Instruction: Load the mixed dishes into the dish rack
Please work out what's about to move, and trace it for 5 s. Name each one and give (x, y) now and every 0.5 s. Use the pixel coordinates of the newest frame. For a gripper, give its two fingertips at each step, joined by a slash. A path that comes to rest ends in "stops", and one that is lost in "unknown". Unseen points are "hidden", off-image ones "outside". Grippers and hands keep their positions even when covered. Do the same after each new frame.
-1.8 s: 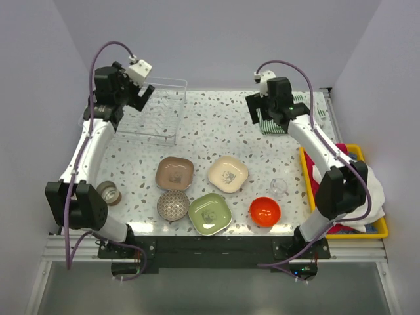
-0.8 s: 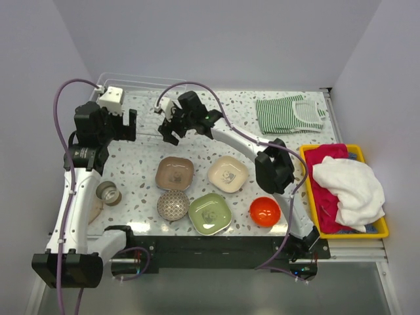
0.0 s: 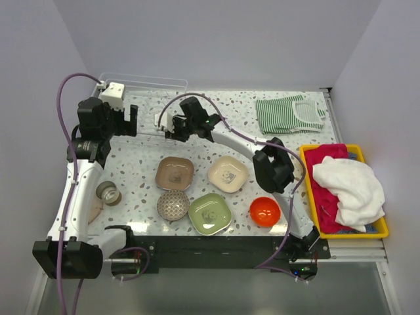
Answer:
white wire dish rack: (139, 110) (153, 116) (169, 118) (187, 112) (192, 110) stops
brown square plate: (175, 174) (175, 174) (175, 174) (175, 174) (175, 174) (175, 174) (175, 174) (175, 174) (175, 174) (174, 174) (163, 178)
robot's left gripper: (109, 116)/(135, 120) (109, 103)/(135, 111) (105, 100)/(129, 105) (108, 112)/(131, 116) (107, 139)/(125, 142) (102, 152)/(122, 154) (107, 154)/(128, 157) (143, 151)/(148, 152) (155, 162)/(162, 164) (158, 171)/(161, 171) (150, 171)/(151, 172)
robot's right gripper: (171, 138)/(171, 131) (187, 136)/(186, 132) (223, 128)/(223, 125) (242, 118)/(243, 111) (180, 115)/(187, 98) (155, 127)/(164, 117) (151, 123)/(161, 112) (232, 81)/(246, 73) (232, 99)/(245, 90) stops

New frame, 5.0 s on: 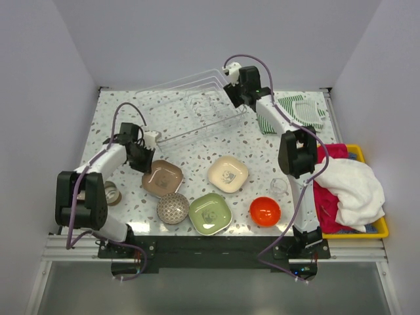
white wire dish rack: (192, 110) (192, 110) (192, 113) (192, 116) (193, 117) stops
brown square plate: (162, 179) (151, 179) stops
robot's left gripper: (149, 172)/(150, 172) (126, 170)/(137, 173) (123, 143)/(135, 146) (125, 142)/(137, 145) (127, 143)/(139, 146) (120, 140)/(135, 141) (80, 137)/(98, 130) (84, 139)/(101, 132) (89, 138)/(105, 132) (91, 137)/(106, 132) (96, 140)/(111, 135)
robot's right gripper: (236, 99)/(248, 90) (234, 101)/(243, 94) (238, 101)/(238, 100) (239, 101)/(239, 100) (238, 105)/(242, 101) (201, 102)/(210, 92) (155, 154)/(163, 142) (154, 159)/(157, 154) (158, 156)/(159, 155) (168, 164)/(168, 163) (170, 170)/(175, 158)

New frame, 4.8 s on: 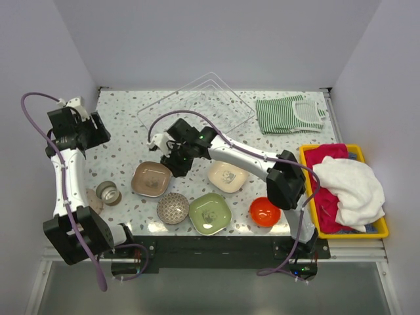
cream square plate: (228, 174) (228, 174) (228, 174) (229, 174) (234, 175) (240, 178) (240, 178) (241, 178) stops
robot's left gripper: (94, 140)/(109, 135) (97, 141)/(112, 136) (98, 144)/(113, 139) (102, 146)/(116, 141) (105, 149)/(119, 144) (106, 149)/(120, 145) (126, 148)/(139, 147) (130, 148)/(143, 149) (115, 149)/(129, 152) (113, 180)/(126, 184) (108, 165)/(122, 170)
robot's right gripper: (175, 175)/(177, 169) (158, 154)/(165, 141) (166, 162)/(171, 155) (184, 176)/(187, 168) (193, 182)/(194, 174) (199, 184)/(198, 176) (214, 174)/(212, 167) (218, 173)/(215, 166) (224, 170)/(221, 157) (204, 158)/(207, 144) (209, 167)/(212, 153)

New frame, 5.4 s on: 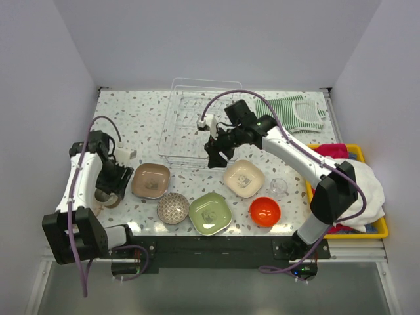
cream and brown metal cup: (108, 196) (108, 196) (111, 195) hidden (163, 123) (173, 122) (183, 125) (184, 126) (188, 115) (204, 99) (212, 89)
robot's left gripper: (111, 193)/(123, 198) (115, 197)/(119, 199) (112, 165)/(113, 166) (131, 131)/(132, 131) (163, 133)/(163, 134) (172, 132)/(172, 133) (180, 134)/(180, 135) (182, 136)/(181, 137) (186, 136)/(185, 148) (178, 142)/(182, 157) (172, 148)/(177, 165)
robot's right gripper: (208, 166)/(212, 153) (209, 165)/(212, 152) (197, 147)/(206, 133) (193, 110)/(202, 118) (186, 104)/(193, 118) (180, 106)/(188, 122) (177, 110)/(185, 127) (178, 112)/(184, 124) (181, 103)/(187, 111) (200, 84)/(210, 84) (205, 76)/(218, 71)

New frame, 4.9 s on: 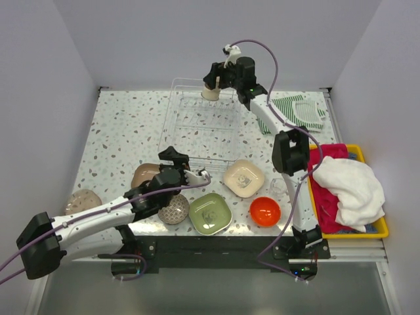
robot's left gripper: (172, 147)/(177, 163) (171, 150)/(177, 167) (171, 150)/(177, 167) (171, 152)/(176, 169) (171, 154)/(176, 171) (171, 155)/(177, 172) (171, 157)/(177, 175) (171, 159)/(176, 177) stops
robot's right gripper: (204, 79)/(217, 75) (206, 80)/(219, 74) (206, 84)/(218, 78) (204, 84)/(217, 78) (203, 80)/(215, 75) (197, 84)/(210, 77) (195, 82)/(208, 74) (197, 83)/(210, 76) (197, 83)/(211, 77) (197, 79)/(211, 72) (197, 83)/(211, 76)

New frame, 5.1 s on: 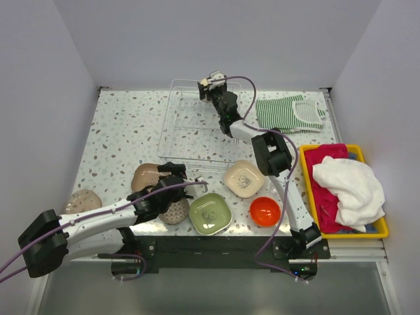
clear drinking glass: (278, 187) (278, 187) (278, 187) (278, 187) (278, 187) (278, 187) hidden hidden hidden hidden (236, 111)
robot's left gripper: (170, 162)/(176, 180) (171, 163)/(177, 181) (172, 162)/(178, 180) (171, 134)/(185, 152) (170, 136)/(187, 152) (170, 135)/(186, 152) (171, 132)/(188, 148) (166, 127)/(184, 143) (165, 126)/(183, 142) (170, 97)/(193, 107) (189, 106)/(196, 96)
robot's right gripper: (197, 83)/(211, 77) (199, 86)/(213, 80) (199, 95)/(217, 88) (234, 101)/(255, 90) (273, 179)/(280, 168) (282, 193)/(284, 183) (278, 195)/(278, 185) (278, 197)/(277, 185) (278, 200)/(277, 188) (275, 151)/(275, 150) (217, 122)/(217, 121)

